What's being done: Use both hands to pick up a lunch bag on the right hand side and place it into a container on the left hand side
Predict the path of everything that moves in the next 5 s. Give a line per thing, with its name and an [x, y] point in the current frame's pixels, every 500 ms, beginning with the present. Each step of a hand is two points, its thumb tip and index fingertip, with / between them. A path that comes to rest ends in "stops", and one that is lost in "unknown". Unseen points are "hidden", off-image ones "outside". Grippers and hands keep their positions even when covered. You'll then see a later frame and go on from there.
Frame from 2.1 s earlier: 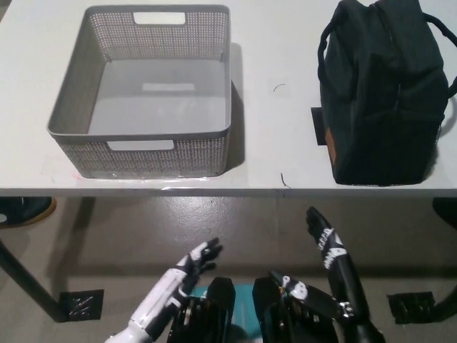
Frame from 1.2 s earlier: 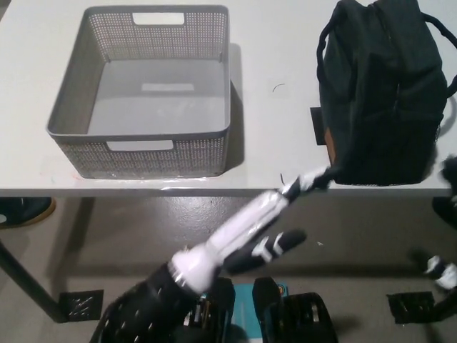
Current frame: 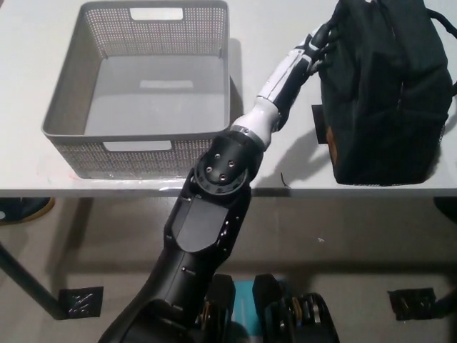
dark green lunch bag: [385, 87] [386, 87] [373, 79] [329, 68] [329, 66] [349, 65] [378, 59] [362, 24] [348, 4] hidden hidden
left robot hand: [327, 26]/[338, 23] [329, 31]/[334, 37] [326, 47]/[328, 49] [323, 48]/[305, 48] [327, 44]/[308, 45] [348, 34]/[329, 37] [374, 13]/[357, 17] [353, 0]/[343, 0] outside outside outside
right robot hand: outside outside [435, 82]/[440, 65] [369, 75]/[369, 53] [369, 65]/[369, 46] [385, 39]/[389, 23] [400, 1]/[426, 0] [396, 0]/[421, 0] outside outside outside

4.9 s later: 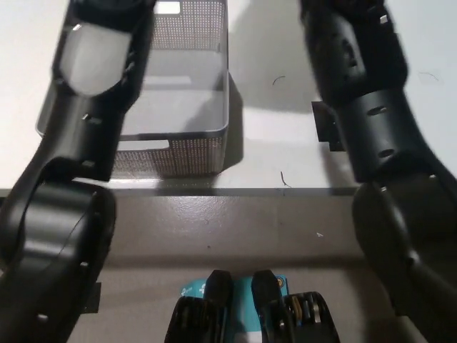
dark green lunch bag: hidden [114, 6] [83, 13] [92, 21] [127, 40] [141, 48] [145, 50] stops
left robot hand: outside outside outside outside [20, 0]/[39, 0] outside [27, 61]/[46, 39] [121, 164]/[145, 128] [140, 240]/[172, 196] [141, 267]/[166, 240] [137, 272]/[163, 240]
right robot hand: outside outside [121, 0]/[136, 0] [136, 0]/[153, 0] [207, 11]/[229, 0] [298, 5]/[326, 0] [297, 43]/[348, 0] [287, 155]/[339, 78] [285, 261]/[333, 177] [260, 314]/[298, 251] [259, 295]/[295, 241]

